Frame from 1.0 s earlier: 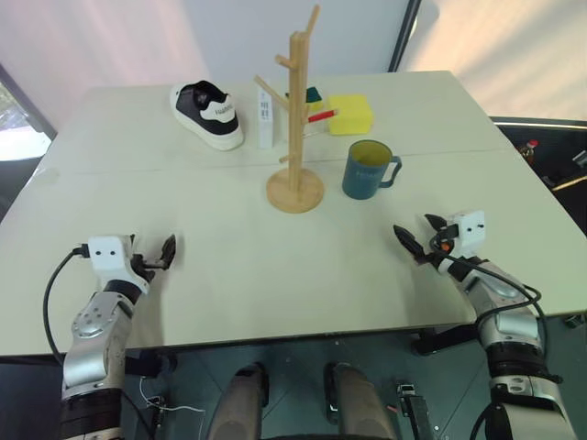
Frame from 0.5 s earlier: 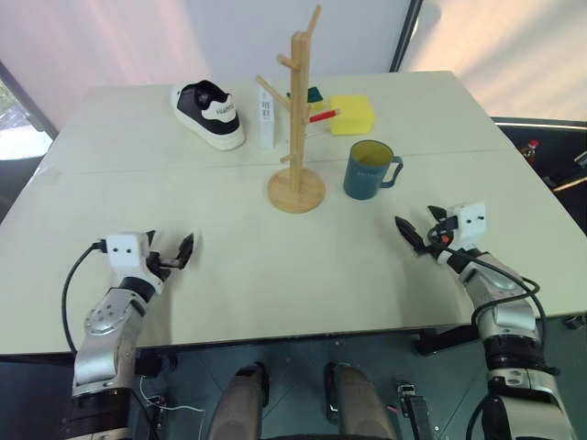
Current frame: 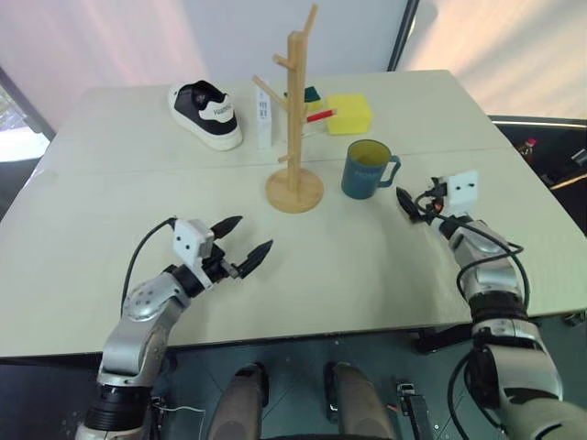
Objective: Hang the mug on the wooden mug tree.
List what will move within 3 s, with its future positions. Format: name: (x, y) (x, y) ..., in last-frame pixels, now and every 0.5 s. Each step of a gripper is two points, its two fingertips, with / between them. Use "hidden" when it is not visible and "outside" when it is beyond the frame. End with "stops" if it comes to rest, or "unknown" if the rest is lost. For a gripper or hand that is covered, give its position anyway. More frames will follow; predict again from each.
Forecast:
blue mug with yellow interior: (369, 170) (369, 170) (364, 169) (359, 173) (331, 175) (321, 147) (308, 148)
left gripper: (242, 216)/(272, 240) (252, 210)/(283, 236) (255, 211)/(285, 238) (249, 208)/(280, 234) (227, 194)/(259, 220) (228, 189)/(258, 220) (226, 186)/(256, 217)
right gripper: (396, 187)/(431, 178) (384, 181)/(418, 171) (378, 178)/(396, 172) (377, 173)/(381, 169) (357, 153)/(359, 147) (346, 126)/(348, 121) (330, 129)/(331, 124)

